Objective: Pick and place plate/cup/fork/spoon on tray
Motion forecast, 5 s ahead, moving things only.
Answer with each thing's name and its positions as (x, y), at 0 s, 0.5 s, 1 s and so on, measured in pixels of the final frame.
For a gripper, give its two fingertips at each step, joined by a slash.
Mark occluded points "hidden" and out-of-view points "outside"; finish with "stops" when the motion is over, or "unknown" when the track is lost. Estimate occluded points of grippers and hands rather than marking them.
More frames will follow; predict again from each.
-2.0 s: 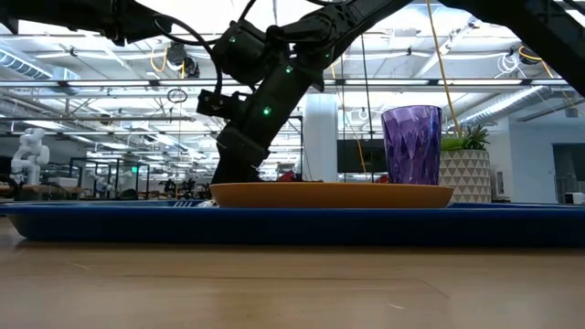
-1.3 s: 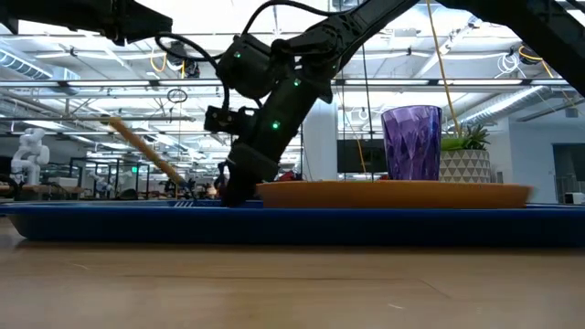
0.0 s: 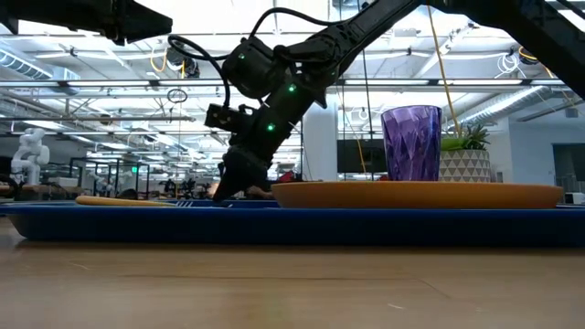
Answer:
robot's left gripper: (173, 29)/(174, 24) (173, 30)/(174, 25) (173, 30)/(174, 24) (164, 64)/(169, 59) (143, 120)/(142, 113) (79, 162)/(83, 152) (81, 135)/(81, 114) (69, 194)/(61, 189) (90, 193)/(84, 184) (89, 192)/(85, 181) (88, 206)/(82, 198)
robot's right gripper: (212, 199)/(215, 194) (224, 181)/(226, 178) (190, 169)/(193, 168) (204, 160)/(206, 156) (221, 70)/(226, 71) outside outside stops

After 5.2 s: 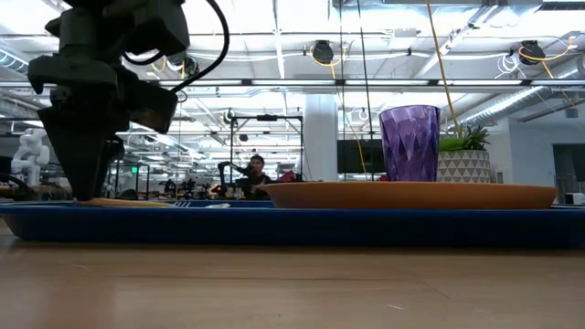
spoon with wooden handle: (151, 204) (172, 213) (172, 213) (172, 213) (172, 213) (172, 213) (174, 213) (176, 213) stops
robot's left gripper: (93, 209)/(87, 201) (108, 202)/(102, 185) (130, 199)/(125, 184) (159, 192)/(150, 181) (166, 191)/(145, 191) (171, 203)/(154, 208) (172, 210)/(156, 217) (161, 213)/(142, 218) (159, 212)/(140, 217) (158, 210)/(138, 214) (214, 149)/(202, 156)
robot's right gripper: outside outside outside outside outside outside outside outside outside outside (352, 37)/(352, 39)

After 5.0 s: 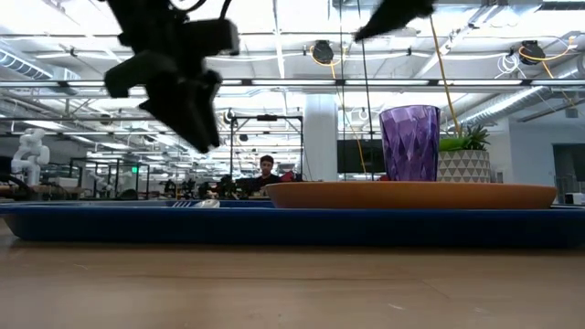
orange plate: (411, 196) (411, 196) (411, 196) (411, 196) (405, 196) (395, 196) (393, 196) (373, 196) (367, 197) (363, 197) (347, 197)
robot's left gripper: (214, 149)/(202, 156) (270, 107)/(264, 111) (271, 43)/(266, 41) (266, 41)/(261, 37) (265, 43)/(259, 39) (263, 41)/(257, 35) (259, 43)/(252, 38) (255, 48)/(247, 43) (252, 52)/(244, 47) stops
robot's right gripper: (352, 37)/(352, 39) (459, 88)/(454, 92) (511, 157)/(505, 155) (531, 191)/(525, 187) (513, 190)/(507, 187) (494, 188)/(489, 185) (452, 186)/(448, 184) (422, 223)/(418, 219) (397, 210)/(394, 208) (383, 216)/(380, 213) (365, 215)/(363, 213)

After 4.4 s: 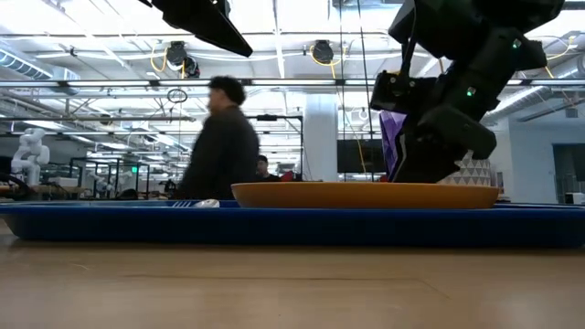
orange plate: (366, 197) (350, 197) (336, 197) (327, 197) (320, 197) stops
robot's left gripper: (252, 53)/(244, 48) (249, 54)/(241, 48) (245, 48)/(234, 41) (243, 49)/(232, 42) (242, 51)/(231, 44) (242, 53)/(233, 48) stops
robot's right gripper: (384, 208)/(382, 205) (368, 216)/(366, 214) (352, 210)/(352, 208) (336, 219)/(337, 217) (327, 213)/(327, 211) (322, 184)/(322, 185) (401, 108)/(390, 115) outside outside outside outside/(569, 238)

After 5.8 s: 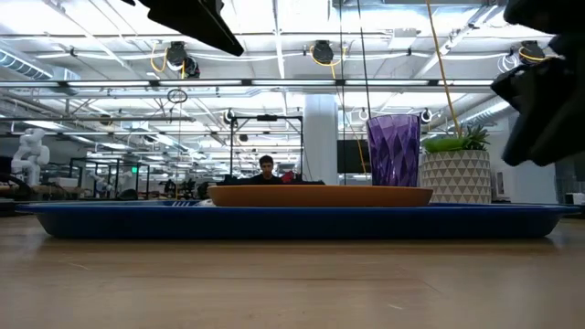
robot's left gripper: (243, 52)/(232, 48) (241, 52)/(231, 48) (241, 53)/(230, 48) (241, 53)/(230, 48) (240, 53)/(230, 49) (240, 20)/(235, 13) (188, 12)/(188, 11) (168, 58)/(168, 57) (155, 98)/(155, 98) (134, 89)/(134, 88) (135, 89)/(134, 87)
robot's right gripper: (534, 162)/(510, 163) (528, 201)/(508, 195) (545, 207)/(524, 203) (561, 207)/(535, 204) (566, 202)/(538, 201) (495, 64)/(475, 75) (476, 55)/(476, 55) (458, 86)/(458, 86) (475, 119)/(475, 119) (480, 95)/(480, 95) (481, 68)/(481, 68)

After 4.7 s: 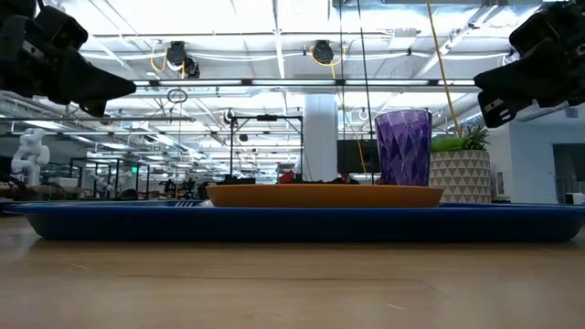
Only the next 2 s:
robot's right gripper: (480, 94)/(480, 94) (481, 67)/(481, 67) stops

